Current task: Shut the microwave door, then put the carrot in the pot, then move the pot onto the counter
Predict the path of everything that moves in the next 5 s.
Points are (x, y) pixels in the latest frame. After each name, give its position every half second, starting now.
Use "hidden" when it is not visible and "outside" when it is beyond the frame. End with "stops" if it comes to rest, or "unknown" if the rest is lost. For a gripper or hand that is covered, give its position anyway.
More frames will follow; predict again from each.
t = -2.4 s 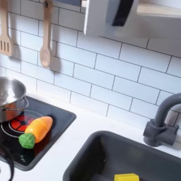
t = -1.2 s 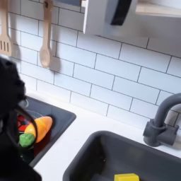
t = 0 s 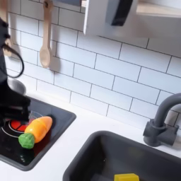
gripper: outside outside (7, 58) (12, 33) (11, 18) (10, 12) (7, 10) (9, 4) outside outside outside

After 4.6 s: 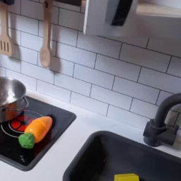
gripper: outside outside (9, 14) (0, 24) outside outside outside outside outside outside outside

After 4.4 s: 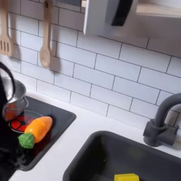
gripper: outside outside outside outside outside outside outside outside outside (70, 171) (93, 145)

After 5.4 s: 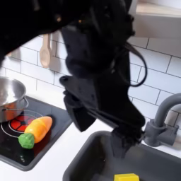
white microwave door: (133, 18) (132, 15) (130, 13) (131, 11) (132, 10) (133, 9) (135, 8) (138, 7) (141, 7) stops
gripper: (109, 131) (109, 110) (98, 94) (97, 83) (98, 73) (97, 67) (101, 63) (104, 61) (103, 65) (77, 78) (45, 88)

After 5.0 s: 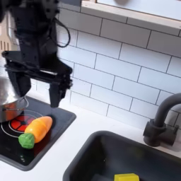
gripper: (45, 88) (13, 84) (2, 72) (16, 41) (53, 26) (79, 20) (91, 9) outside outside outside outside

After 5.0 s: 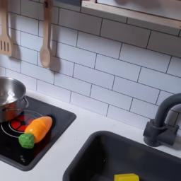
gripper: outside outside outside (93, 7) (55, 50) (26, 87) (12, 98) (14, 104) (24, 108) (32, 112) (33, 118)

